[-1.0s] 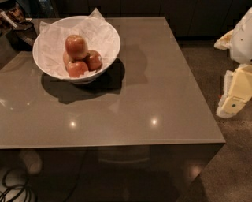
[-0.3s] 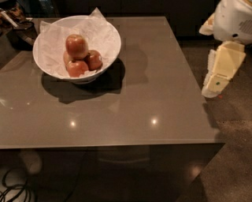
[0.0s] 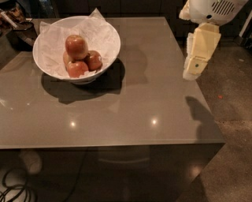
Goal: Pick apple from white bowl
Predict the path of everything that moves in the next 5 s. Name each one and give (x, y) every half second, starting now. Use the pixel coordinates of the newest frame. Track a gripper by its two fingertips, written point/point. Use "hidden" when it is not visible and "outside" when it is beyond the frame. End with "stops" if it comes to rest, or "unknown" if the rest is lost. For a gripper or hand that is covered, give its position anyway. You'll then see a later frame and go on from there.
robot gripper: (189, 77)/(181, 16) (177, 67)/(170, 10) (151, 47)/(147, 0) (140, 41)/(137, 0) (129, 36)/(126, 0) (112, 38)/(110, 0) (100, 41)/(98, 2) (91, 44)/(89, 4) (81, 47)/(80, 7) (81, 49)/(79, 11) (79, 49)/(78, 16)

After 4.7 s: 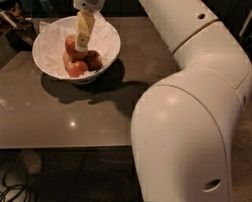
robot gripper: (80, 50)/(78, 13) (79, 48)/(77, 17) (78, 48)/(77, 19) (78, 51)/(76, 21) (77, 52)/(75, 23) (76, 53)/(74, 26) (76, 55)/(74, 28) (76, 58)/(74, 31) (75, 62)/(74, 35) (74, 59)/(76, 39) (74, 58)/(76, 38)

